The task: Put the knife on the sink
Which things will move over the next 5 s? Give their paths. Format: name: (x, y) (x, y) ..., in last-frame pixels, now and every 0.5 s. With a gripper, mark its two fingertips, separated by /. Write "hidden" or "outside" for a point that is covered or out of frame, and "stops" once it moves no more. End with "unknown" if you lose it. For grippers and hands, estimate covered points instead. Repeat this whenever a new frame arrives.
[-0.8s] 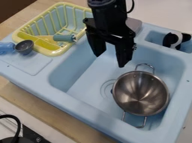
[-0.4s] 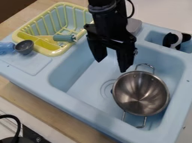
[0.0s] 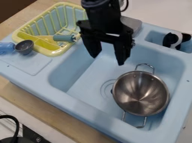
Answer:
toy knife with teal handle: (57, 39) (57, 39) (57, 39) (57, 39) (57, 39) (57, 39) (58, 38) (60, 37) (60, 35) (65, 21) (78, 14)
black robot gripper: (94, 58)/(121, 65) (72, 44)/(104, 42) (59, 37)/(85, 25) (57, 33)/(76, 15) (58, 33)/(73, 14) (56, 38)/(70, 19) (60, 45)/(74, 27) (62, 45)/(71, 33) (63, 44)/(69, 34) (71, 30)/(75, 20) (83, 22)/(87, 13)

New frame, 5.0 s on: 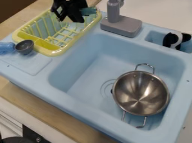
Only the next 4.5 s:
toy knife with teal handle: (78, 14) (87, 17) (99, 25) (117, 39) (117, 51) (105, 61) (97, 70) (87, 73) (90, 81) (93, 87)
black robot gripper: (83, 22)/(87, 13) (89, 27)/(94, 17) (99, 35)/(106, 27) (114, 50)/(125, 44) (112, 62)/(126, 57) (99, 68)/(112, 68) (91, 73)/(104, 78) (83, 75)/(95, 81) (85, 82)/(97, 87) (84, 84)/(102, 88)

